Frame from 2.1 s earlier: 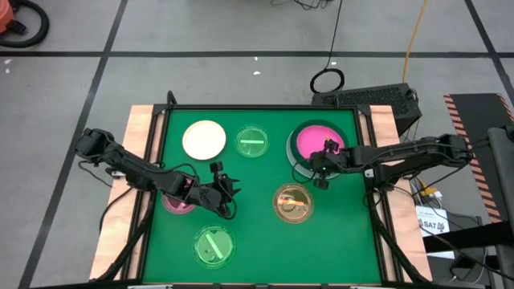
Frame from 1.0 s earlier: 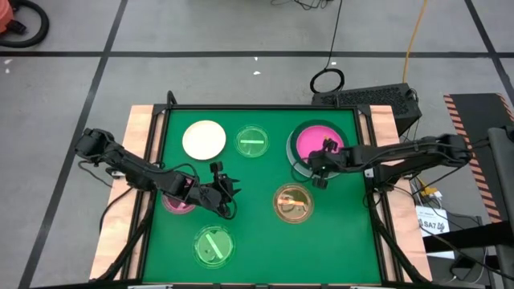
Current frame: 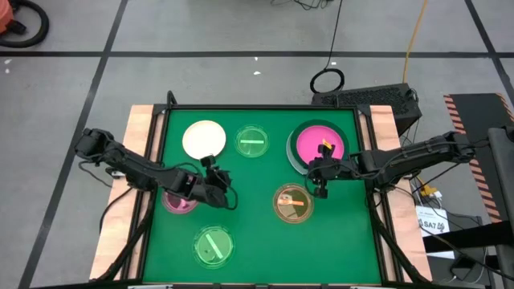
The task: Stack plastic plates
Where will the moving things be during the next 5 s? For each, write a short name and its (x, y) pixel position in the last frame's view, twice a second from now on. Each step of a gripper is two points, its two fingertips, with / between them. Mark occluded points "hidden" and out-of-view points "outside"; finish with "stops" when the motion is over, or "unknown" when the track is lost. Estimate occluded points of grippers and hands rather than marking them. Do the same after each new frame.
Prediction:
cream plastic plate: (204, 140) (204, 140) (204, 140) (204, 140) (204, 143) (202, 144) (203, 145) (208, 147) (216, 153) (230, 166) (239, 180)
robot's left gripper: (230, 171)/(232, 178) (218, 159)/(220, 166) (209, 157)/(211, 166) (206, 158)/(208, 168) (205, 162)/(206, 166) (205, 164)/(205, 165) (206, 165)/(206, 166) (209, 168)/(209, 168) (215, 169)/(215, 170) (227, 181)/(227, 182) (232, 204)/(232, 205)
robot's right gripper: (302, 174)/(303, 169) (303, 175)/(304, 169) (304, 175)/(305, 169) (304, 175)/(305, 169) (304, 175)/(305, 169) (304, 175)/(305, 169) (304, 175)/(305, 169) (303, 175)/(304, 169) (300, 174)/(300, 168) (290, 182)/(290, 176) (281, 201)/(279, 195)

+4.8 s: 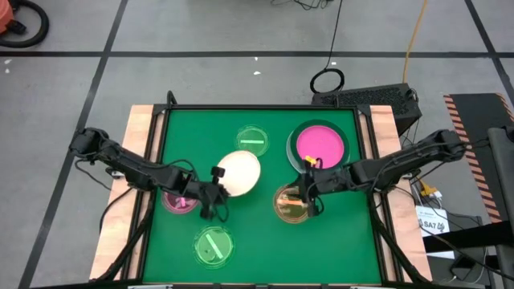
cream plastic plate: (238, 173) (241, 190) (240, 201) (241, 211) (243, 224) (244, 228) (247, 229) (247, 213) (251, 209) (264, 183) (282, 168)
robot's left gripper: (230, 196)/(230, 196) (231, 212)/(230, 213) (227, 223)/(226, 224) (225, 231)/(225, 232) (222, 244)/(222, 244) (223, 244)/(223, 245) (228, 239)/(227, 241) (240, 221)/(237, 229) (247, 213)/(243, 226) (248, 195)/(249, 210) (243, 184)/(246, 198)
robot's right gripper: (286, 195)/(285, 188) (271, 212)/(269, 205) (270, 213)/(267, 204) (268, 214)/(264, 202) (268, 227)/(262, 217) (269, 230)/(265, 225) (270, 231)/(269, 230) (268, 229)/(267, 228) (268, 226)/(268, 226) (275, 205)/(275, 205) (288, 190)/(288, 190)

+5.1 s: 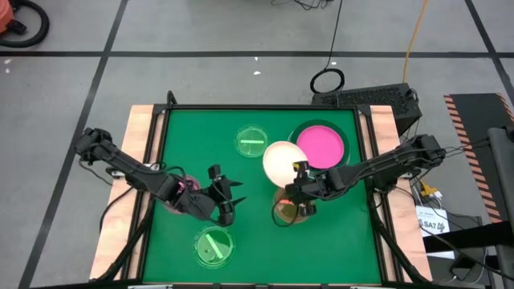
cream plastic plate: (286, 165) (303, 151) (316, 144) stops
robot's right gripper: (290, 188)/(290, 188) (307, 171)/(307, 171) (314, 165)/(315, 165) (317, 164)/(317, 164) (318, 164)/(318, 163) (316, 164)/(317, 161) (320, 159)/(321, 156) (323, 149)/(324, 148) (310, 153)/(310, 152) (303, 154)/(303, 153) (301, 156)/(301, 156)

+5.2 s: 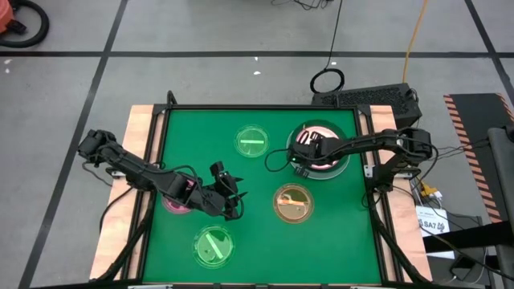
robot's left gripper: (244, 179)/(247, 192) (242, 179)/(246, 191) (242, 179)/(245, 191) (242, 172)/(245, 185) (239, 168)/(243, 179) (223, 191)/(227, 203) (213, 195)/(214, 206) (212, 214)/(212, 227) (206, 236)/(203, 249) (200, 258)/(193, 270) (199, 258)/(190, 267)
robot's right gripper: (302, 154)/(302, 154) (305, 148)/(306, 148) (307, 149)/(307, 148) (308, 147)/(308, 147) (298, 155)/(298, 155) (291, 172)/(291, 171) (284, 189)/(284, 189) (273, 211)/(273, 210) (268, 220)/(268, 219) stops

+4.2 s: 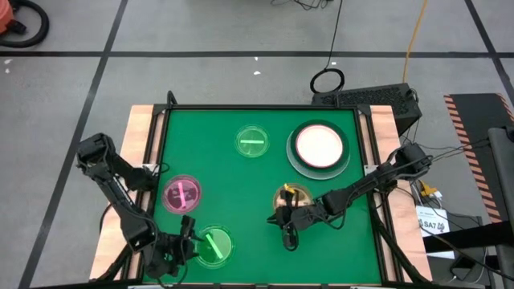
translucent green plate: (214, 246) (214, 246) (214, 246) (214, 246) (217, 245) (220, 239) (223, 232) (229, 228) (240, 224) (250, 220) (255, 218)
robot's left gripper: (204, 243)/(199, 256) (199, 259)/(191, 270) (199, 257)/(190, 266) (199, 250)/(194, 256) (201, 244)/(198, 248) (206, 243)/(204, 245) (207, 242)/(207, 242) (215, 240)/(215, 241) (226, 237)/(226, 238) (237, 231)/(237, 231) (244, 231)/(244, 231)
robot's right gripper: (267, 222)/(267, 220) (266, 221)/(266, 219) (266, 221)/(266, 219) (267, 220)/(267, 218) (268, 220)/(268, 219) (268, 220)/(268, 219) (268, 220)/(268, 219) (267, 219)/(267, 217) (267, 221)/(266, 219) (277, 218)/(277, 216) (281, 229)/(280, 223)

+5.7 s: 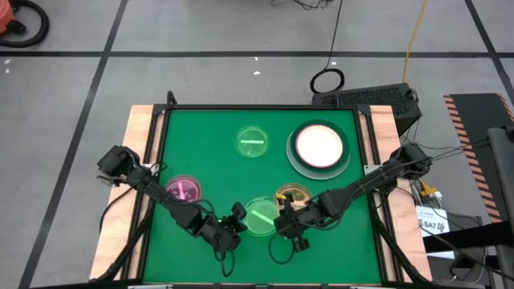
translucent green plate: (262, 216) (263, 216) (265, 216) (266, 217) (268, 216) (268, 215) (269, 215) (272, 215) (274, 214) (277, 210) (284, 197)
robot's left gripper: (247, 228)/(247, 228) (247, 226)/(247, 226) (250, 228)/(250, 228) (252, 228)/(252, 229) (253, 229)/(253, 229) (253, 228)/(253, 228) (253, 228)/(253, 228) (255, 221)/(254, 224) (261, 217)/(258, 228) (259, 217)/(257, 231) (247, 214)/(246, 227)
robot's right gripper: (278, 231)/(276, 225) (278, 231)/(278, 230) (281, 231)/(281, 231) (282, 231)/(282, 231) (290, 228)/(288, 222) (284, 227)/(281, 218) (283, 227)/(281, 221) (283, 227)/(283, 227) (286, 225)/(286, 225) (286, 223)/(286, 223) (293, 208)/(293, 208)

